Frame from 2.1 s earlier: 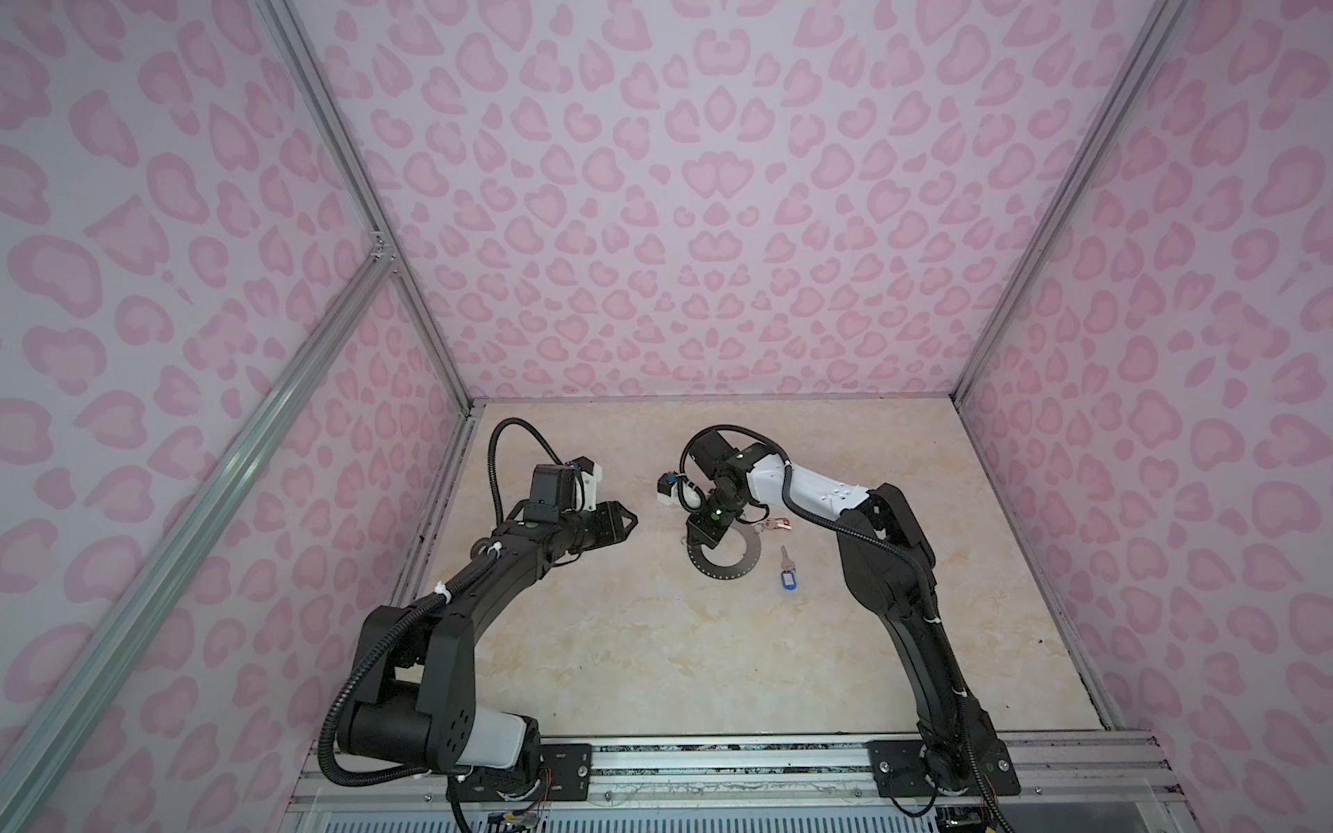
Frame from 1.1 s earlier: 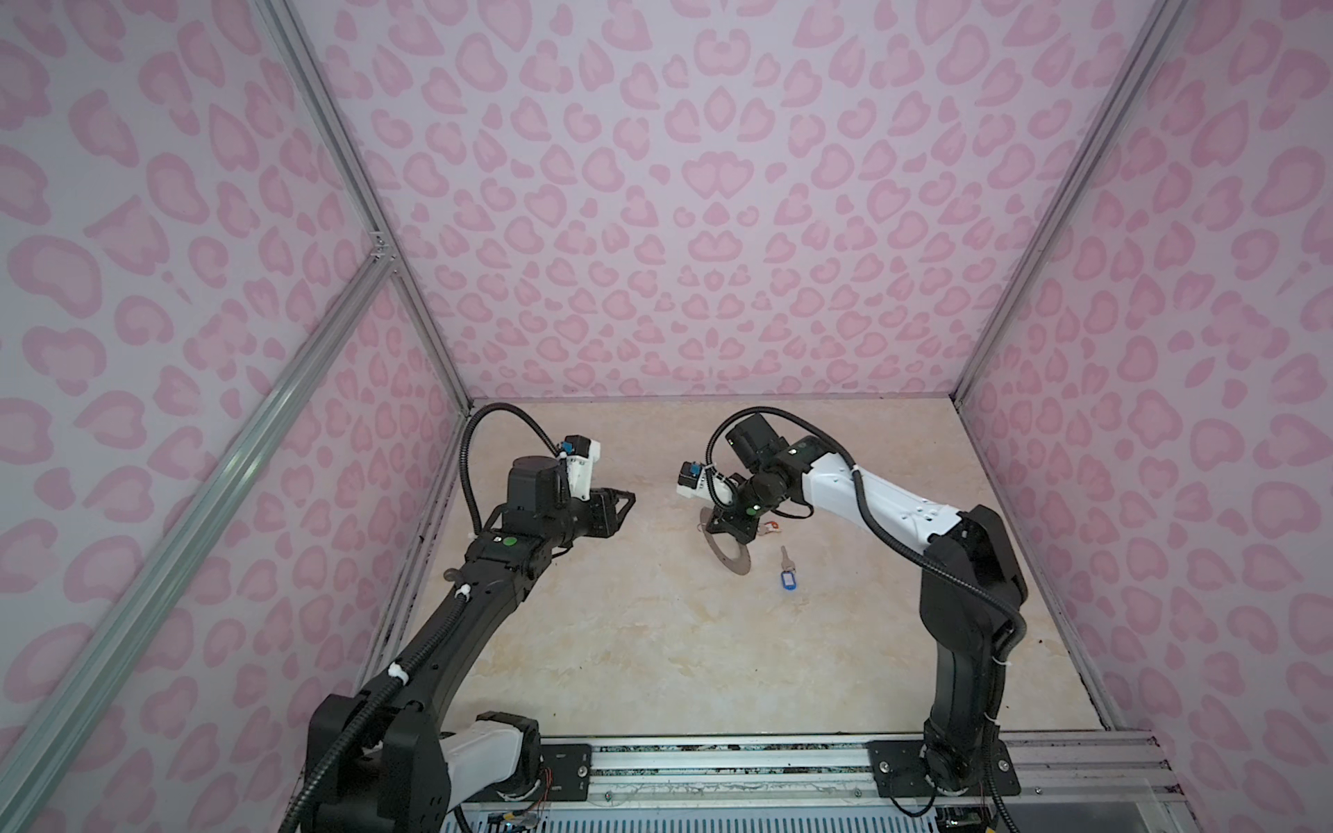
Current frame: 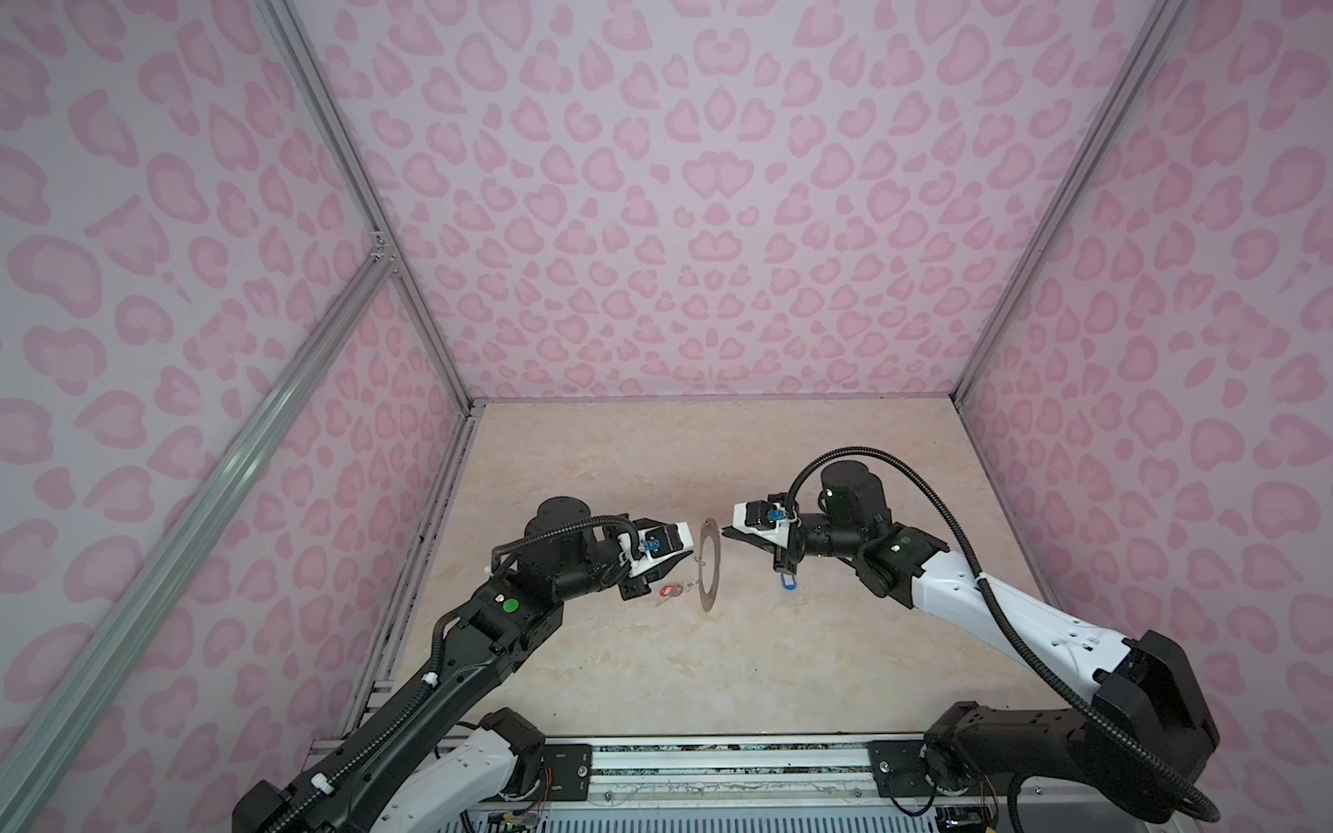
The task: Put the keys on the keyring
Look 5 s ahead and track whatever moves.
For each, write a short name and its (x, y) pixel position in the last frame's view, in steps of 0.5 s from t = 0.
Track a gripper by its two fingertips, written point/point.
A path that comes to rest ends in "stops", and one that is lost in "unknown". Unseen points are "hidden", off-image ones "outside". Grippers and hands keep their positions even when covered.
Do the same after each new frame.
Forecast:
key with red tag: (675, 589) (700, 569) (726, 550) (724, 548) (712, 594) (738, 604) (721, 607) (737, 595) (724, 586) (733, 592) (696, 573)
robot's left gripper: (682, 527)/(689, 549) (699, 538)/(703, 554) (712, 542)/(715, 555) (716, 546)/(716, 547) (719, 546)/(719, 546) (723, 545)/(723, 546) (727, 540)/(727, 540) (728, 534)/(728, 535) (727, 537)/(727, 538) (726, 536)/(727, 541) (700, 520)/(706, 535)

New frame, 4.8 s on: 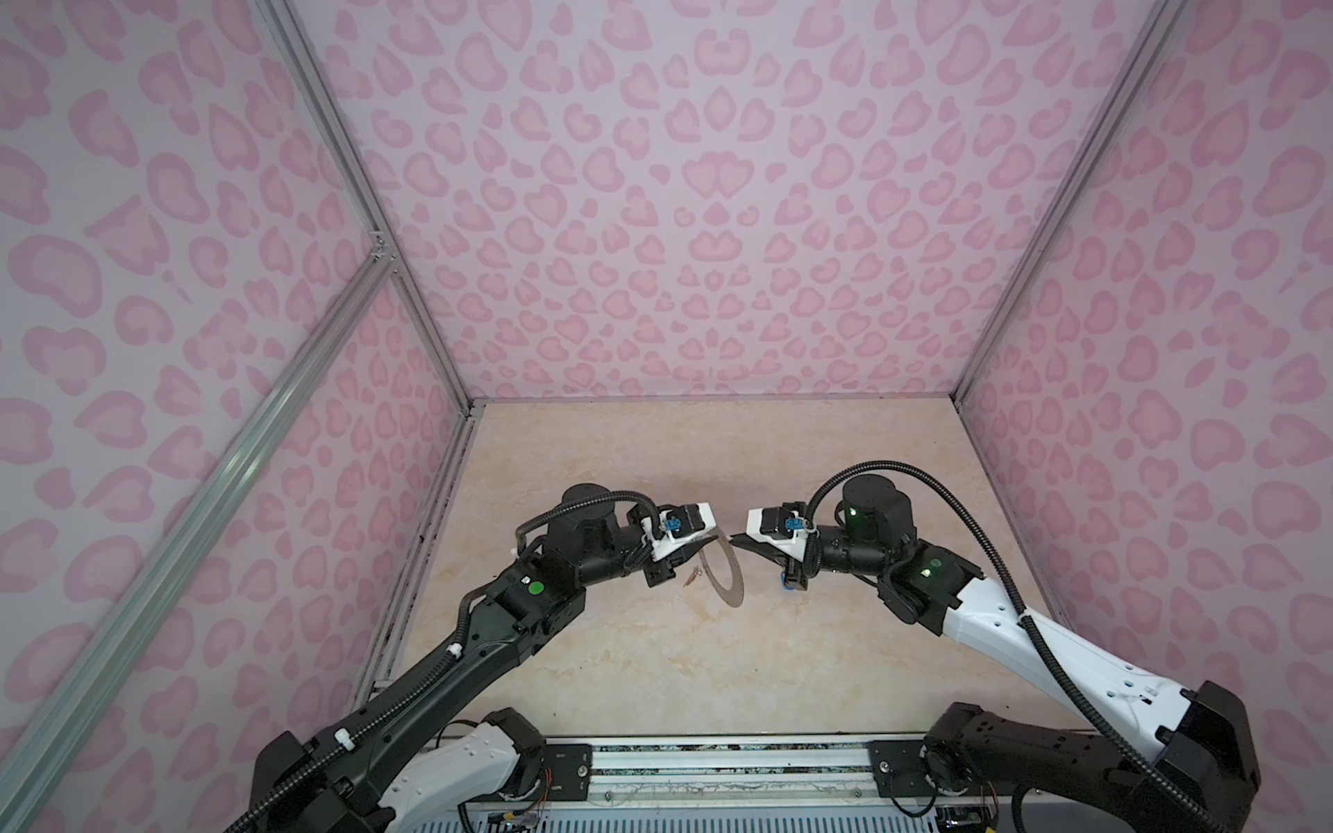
key with red tag: (694, 577) (699, 568) (700, 577) (718, 583) (732, 581) (721, 591) (725, 590) (717, 571) (710, 570) (702, 578) (705, 587)

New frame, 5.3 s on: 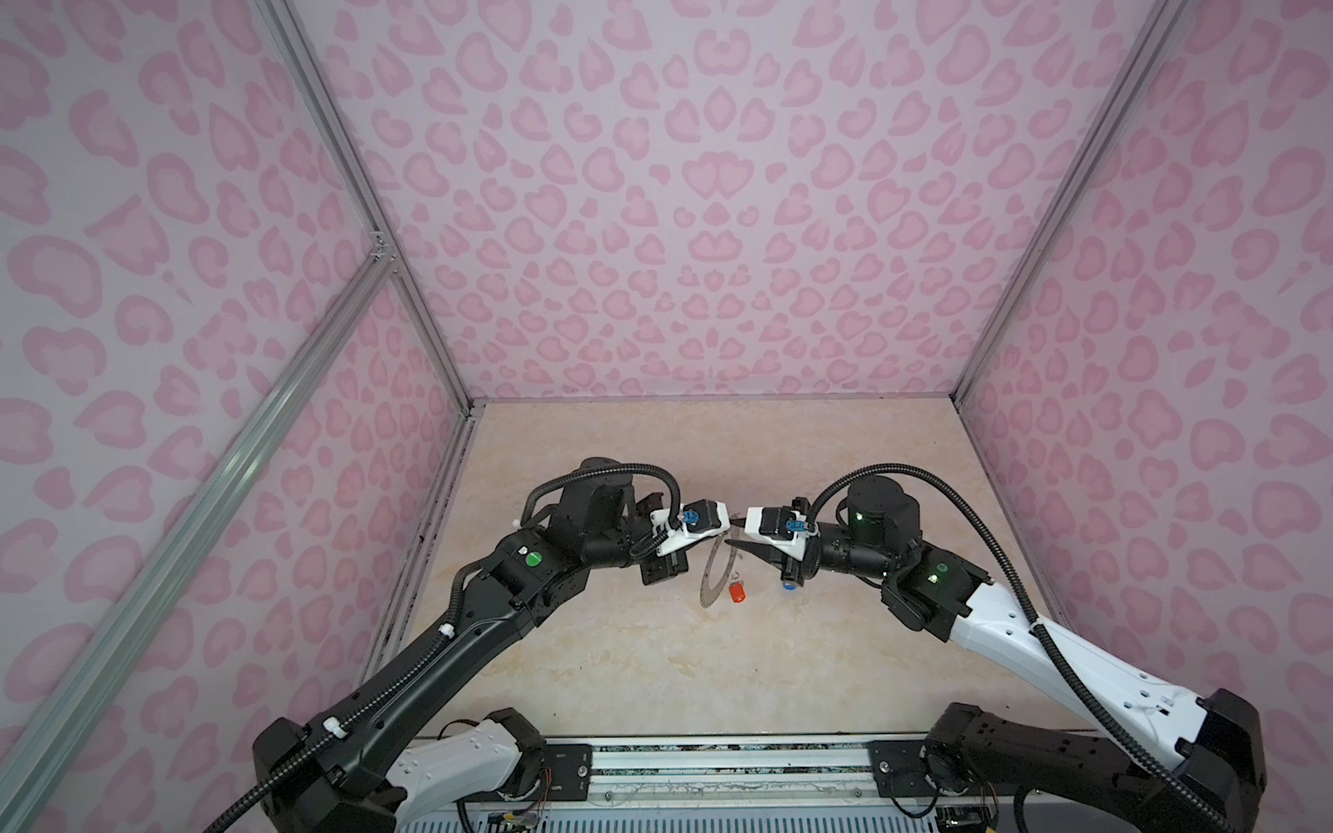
key with red tag: (737, 587) (725, 586) (713, 585) (704, 582) (697, 578) (691, 573) (690, 567) (694, 577) stops
robot's right gripper: (726, 539)/(729, 523) (724, 542)/(726, 531) (723, 539)/(723, 539) (715, 529)/(715, 529) (712, 526)/(712, 526) (711, 528)/(711, 527) (735, 531)/(742, 513) (764, 554)/(774, 546) (783, 562)/(795, 557) (793, 588)/(804, 581) (775, 569)/(788, 562)

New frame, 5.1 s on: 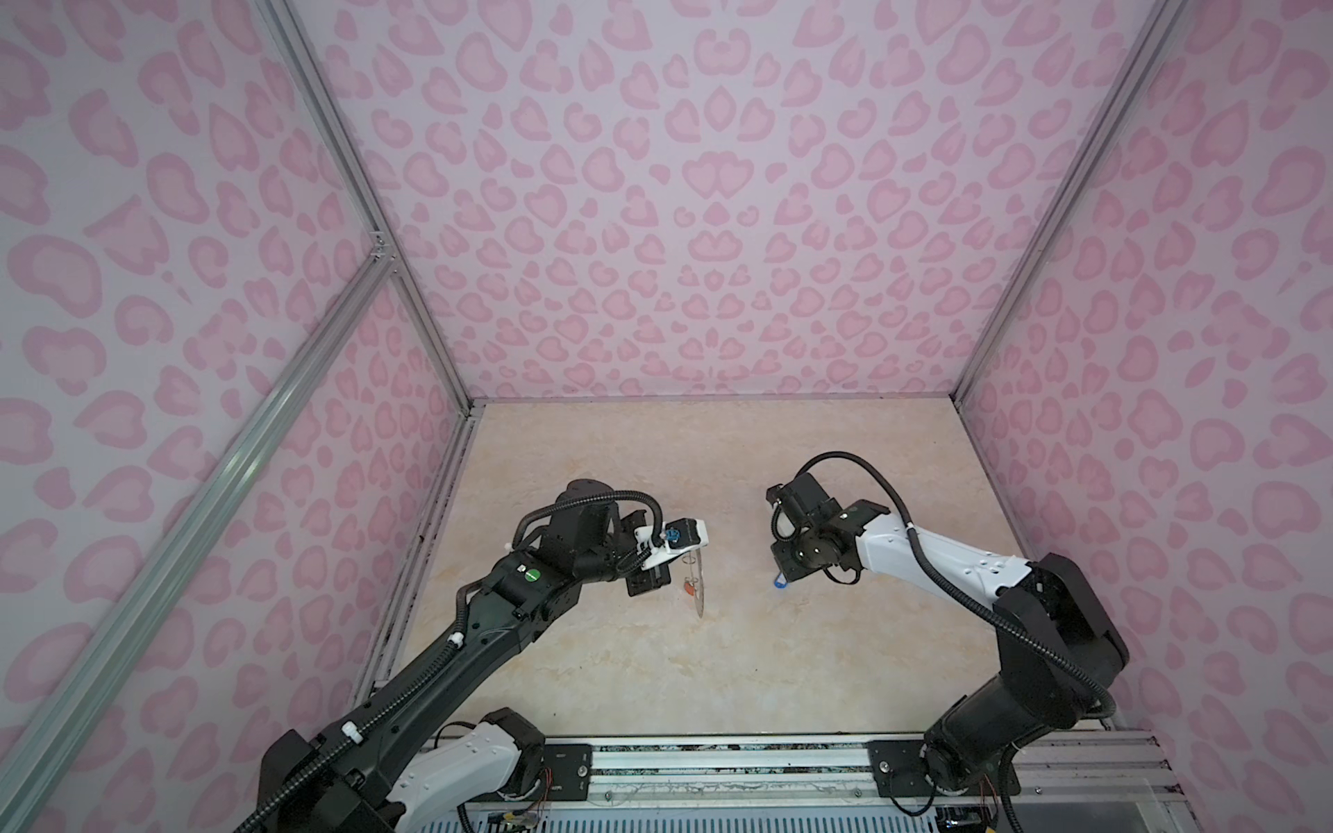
key with red tag: (689, 583) (696, 600) (712, 587) (696, 598) (700, 593) (707, 586) (704, 595) (702, 591) (704, 591) (702, 596) (708, 603)
key with blue tag: (783, 577) (785, 575) (783, 575) (778, 565) (772, 562) (771, 571) (771, 571) (771, 570) (770, 567) (765, 563) (757, 566)
robot's right gripper: (783, 562)/(797, 556) (794, 566)/(806, 561) (792, 575)/(801, 572) (789, 565)/(789, 565) (789, 572)/(789, 572) (787, 583)/(792, 580) (785, 578)/(792, 574) (786, 578)/(790, 576) (787, 576)/(787, 576) (778, 563)/(778, 563) (761, 556)/(761, 555)

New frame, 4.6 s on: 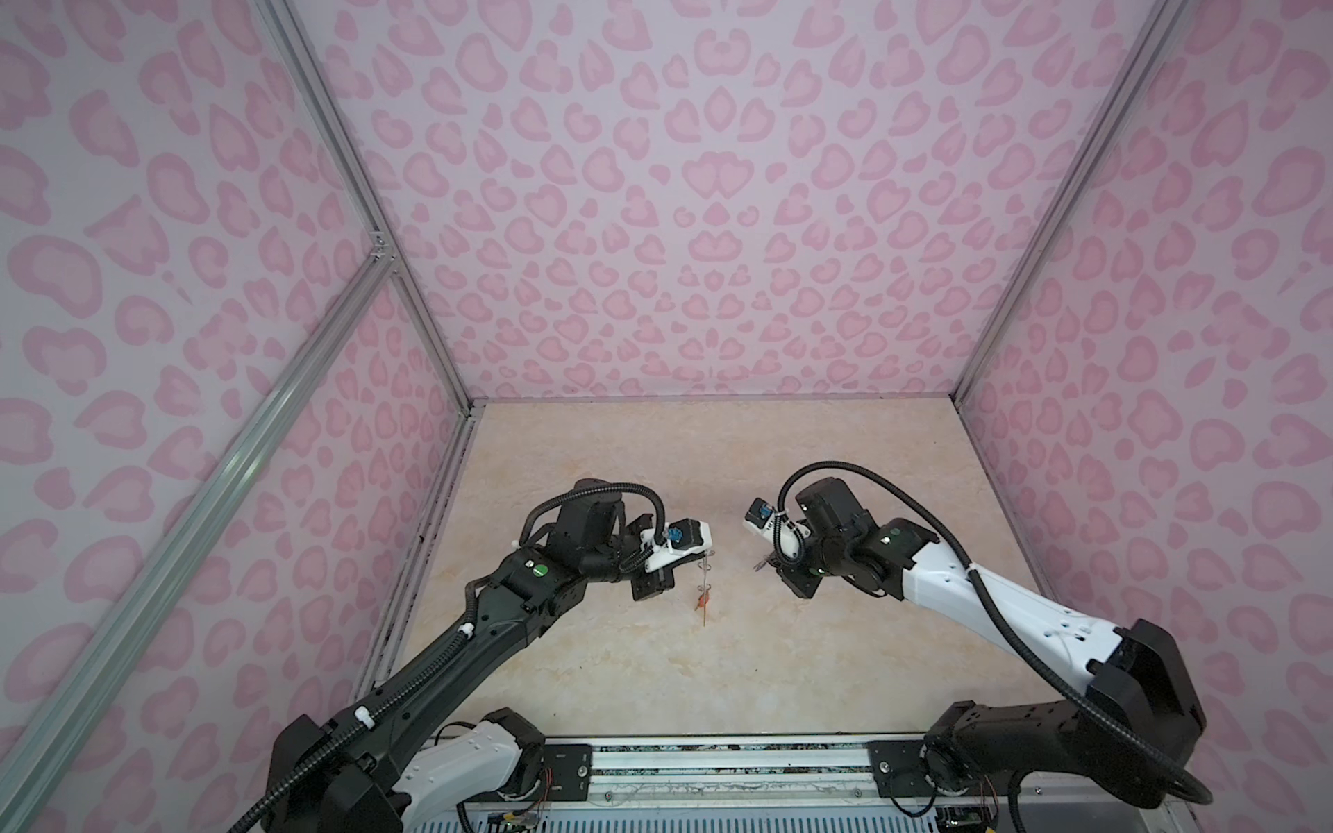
large metal keyring: (706, 573) (716, 583) (727, 594) (730, 602) (727, 609) (726, 601) (735, 578) (743, 566) stops
key with red tag: (702, 598) (710, 604) (718, 610) (719, 616) (715, 622) (719, 619) (728, 593) (724, 584) (730, 593) (735, 592) (736, 580)
key with blue tag: (764, 562) (756, 567) (747, 571) (742, 576) (740, 582) (739, 575) (746, 552) (758, 542) (755, 533) stops
robot's left gripper: (702, 554)/(702, 555) (716, 564)/(716, 565) (724, 572)/(724, 573) (725, 576)/(725, 577) (723, 581)/(723, 582) (723, 579)/(723, 580) (733, 549)/(733, 549) (740, 532)/(740, 533) stops
robot's right gripper: (771, 561)/(771, 561) (758, 550)/(758, 550) (744, 553)/(744, 553) (737, 571)/(737, 570) (740, 583)/(740, 582) (744, 586)/(744, 586) (748, 563)/(751, 549) (761, 554)/(767, 539) (757, 535)/(763, 523) (748, 532)/(752, 522) (748, 533)/(751, 528)

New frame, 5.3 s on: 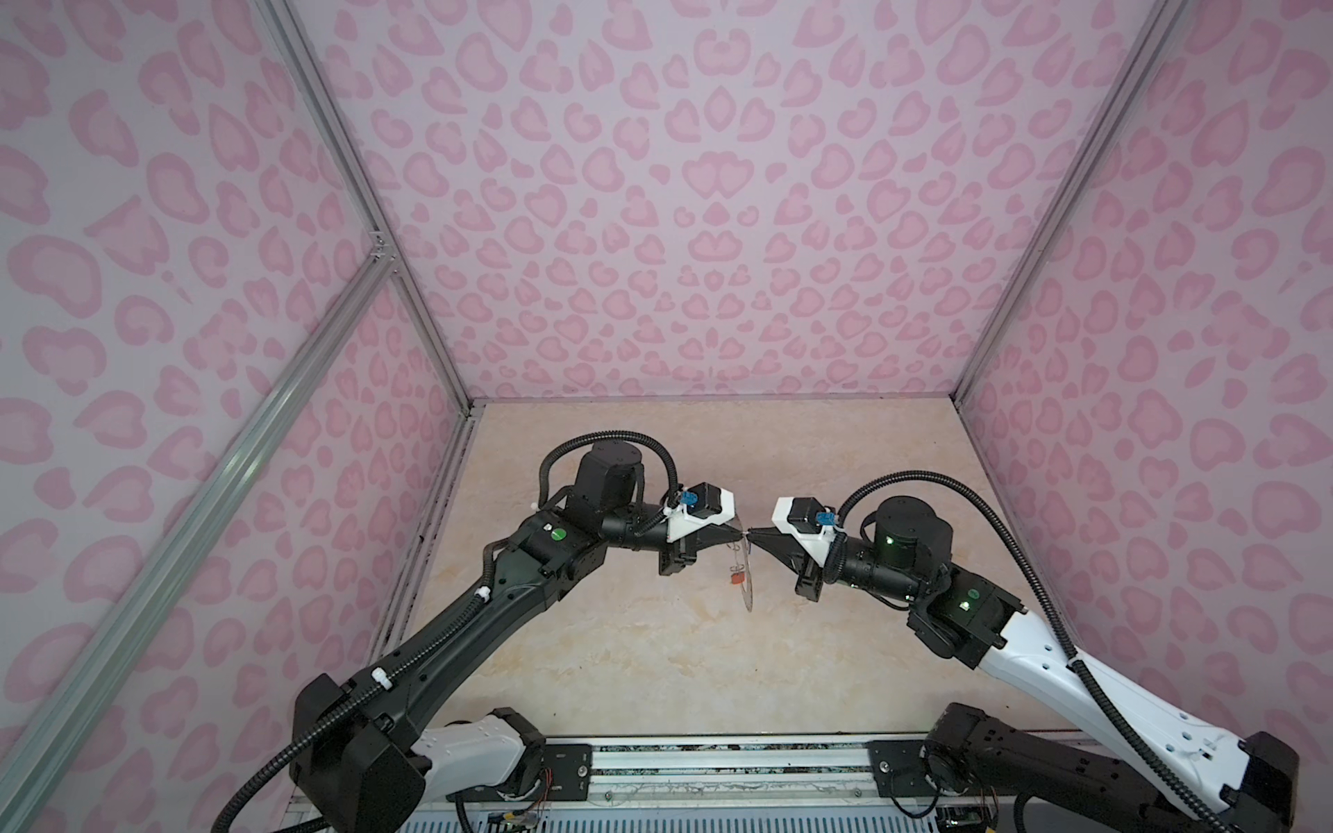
robot's left gripper: (740, 536)/(740, 537) (736, 520)/(737, 538) (747, 527)/(747, 540) (749, 543)/(749, 544) (750, 532)/(750, 533) (751, 524)/(751, 524) (751, 522)/(751, 523) (753, 525)/(753, 525) (754, 524)/(754, 525) (754, 522)/(754, 523) (754, 510)/(755, 511)
robot's right gripper: (749, 534)/(749, 533) (753, 532)/(754, 532) (752, 543)/(752, 542) (754, 550)/(754, 550) (771, 554)/(779, 534) (775, 535)/(782, 520) (770, 531)/(776, 516) (770, 531)/(771, 526) stops

